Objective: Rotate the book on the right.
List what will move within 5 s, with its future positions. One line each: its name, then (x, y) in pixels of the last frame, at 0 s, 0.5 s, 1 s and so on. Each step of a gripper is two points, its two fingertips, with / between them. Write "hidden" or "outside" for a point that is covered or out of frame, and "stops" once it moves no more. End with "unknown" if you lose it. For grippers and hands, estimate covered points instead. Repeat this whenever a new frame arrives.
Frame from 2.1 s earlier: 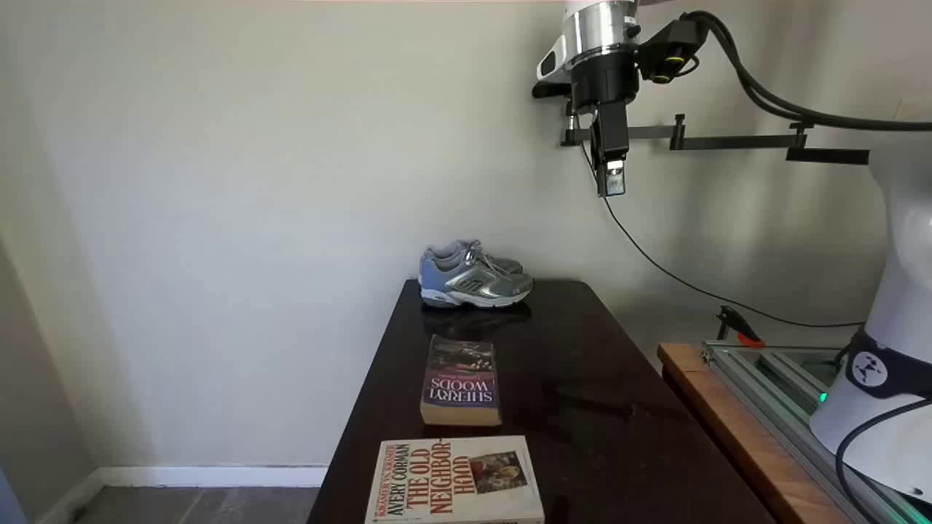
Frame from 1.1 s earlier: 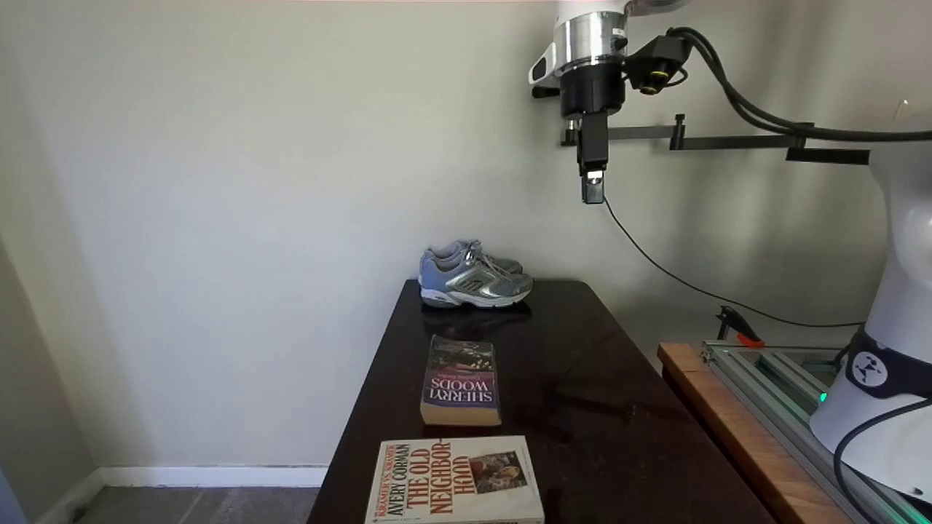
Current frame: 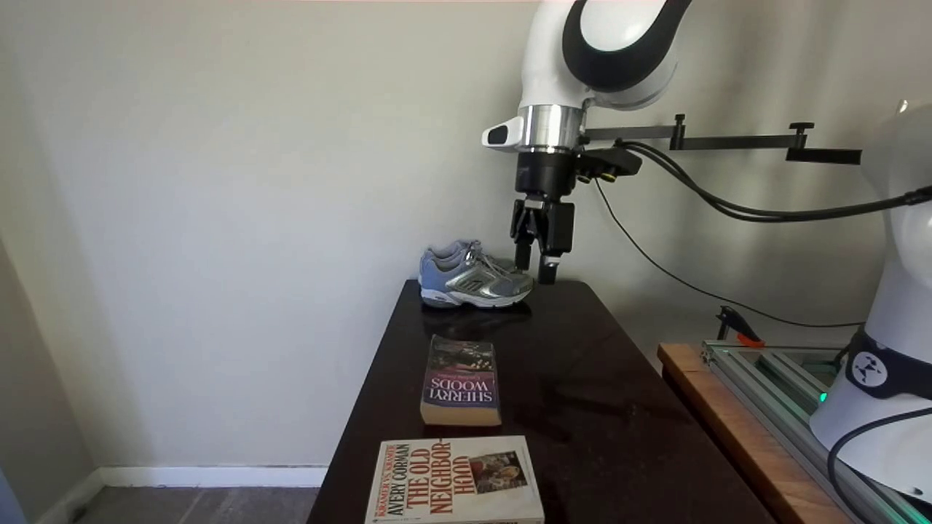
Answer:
gripper: (523, 269)/(545, 283) (513, 292)/(536, 308) (493, 307)/(514, 328) (485, 334)/(497, 345) (473, 358)/(473, 359) (462, 370)/(463, 370) (464, 365)/(464, 365) (466, 361)/(466, 362) (466, 364)/(466, 365) (465, 369)/(465, 369) (463, 358)/(463, 358)

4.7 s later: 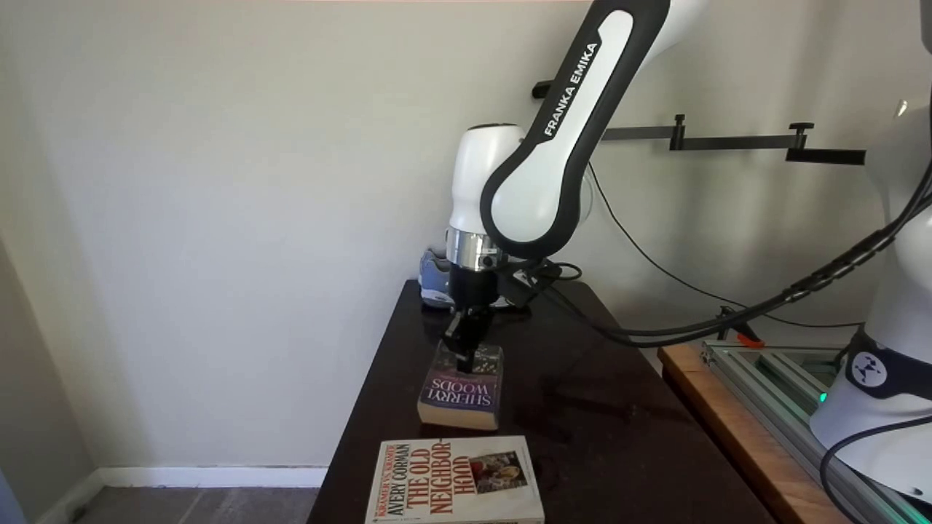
gripper: (465, 368)/(465, 369) (469, 357)/(469, 357) (486, 364)/(486, 364) (487, 379)/(488, 379) (478, 383)/(478, 383) (481, 381)/(481, 381) (483, 385)/(483, 385) (465, 373)/(465, 373) (469, 361)/(469, 362) stops

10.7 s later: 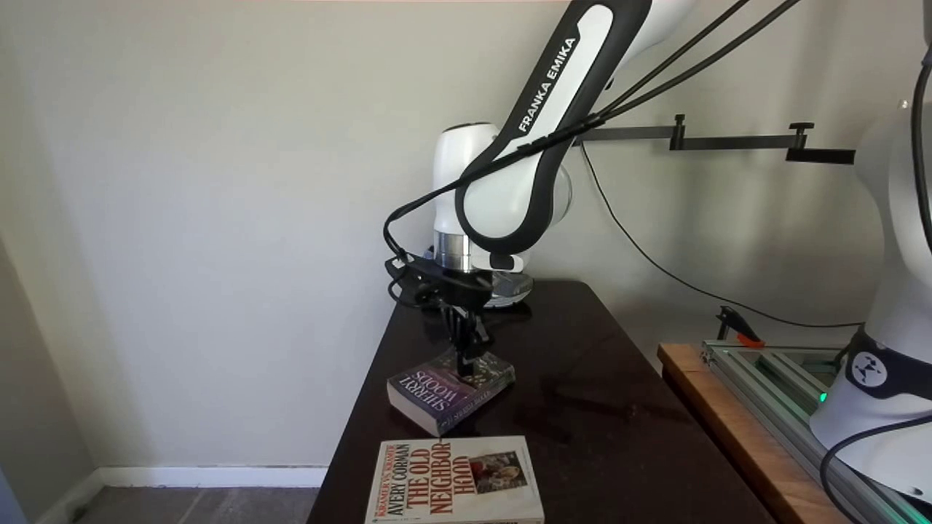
gripper: (466, 372)/(466, 372) (466, 372)/(466, 372) (466, 371)/(465, 371) (469, 358)/(469, 358) (483, 339)/(483, 339) (483, 338)/(482, 338) (489, 336)/(488, 336) (482, 333)/(482, 333) (464, 349)/(463, 349) (465, 374)/(464, 374) (466, 373)/(466, 373)

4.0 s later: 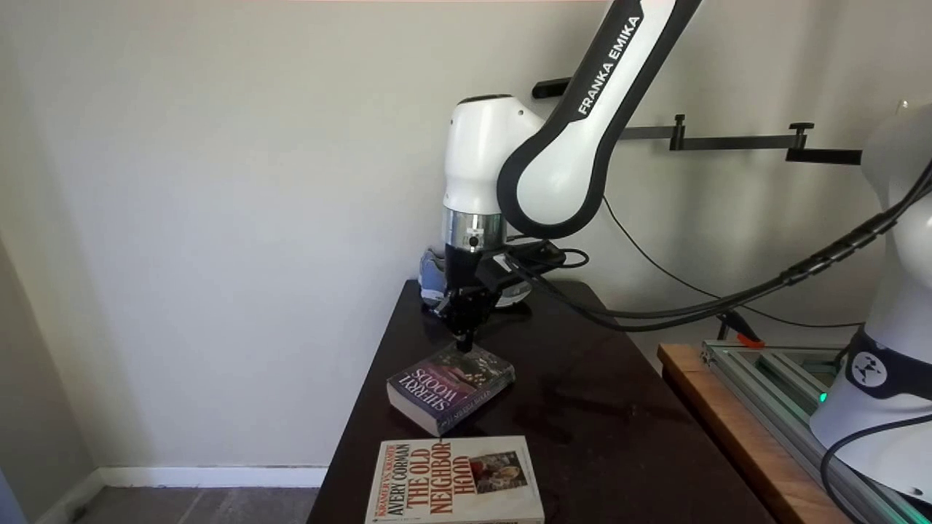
gripper: (464, 349)/(463, 349) (465, 374)/(464, 374) (466, 373)/(466, 373) (467, 373)/(466, 373) (467, 372)/(467, 372) (468, 372)/(468, 372) (466, 382)/(465, 382) (463, 388)/(463, 388) (464, 389)/(463, 388) (461, 388)/(461, 387) (461, 381)/(461, 380)

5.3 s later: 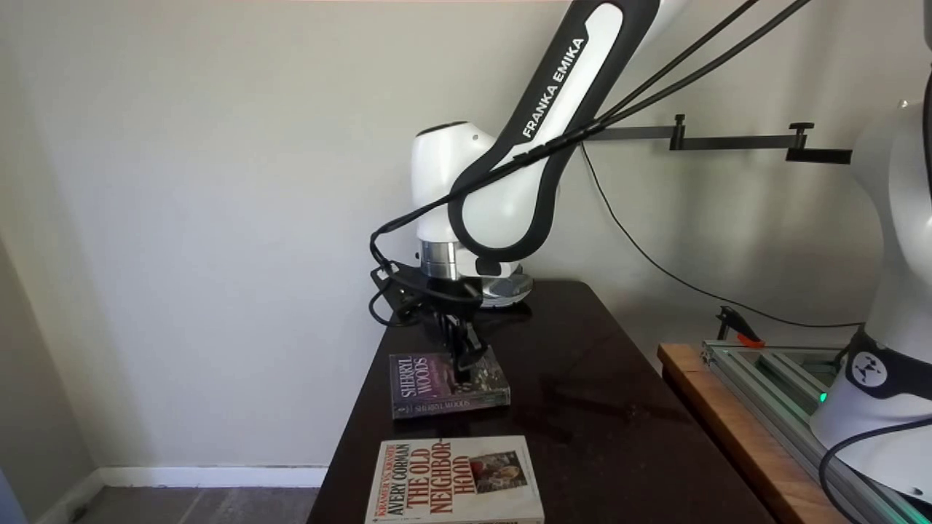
purple paperback book: (449, 383) (456, 381) (463, 378) (468, 377) stops
gripper: (463, 377)/(463, 377) (464, 377)/(464, 376) (475, 375)/(475, 375) (484, 375)/(484, 375) (488, 376)/(488, 376) (489, 376)/(488, 375) (483, 368)/(483, 368) (482, 354)/(482, 353) (494, 309)/(494, 309) (483, 281)/(482, 281) (482, 280)/(481, 280)

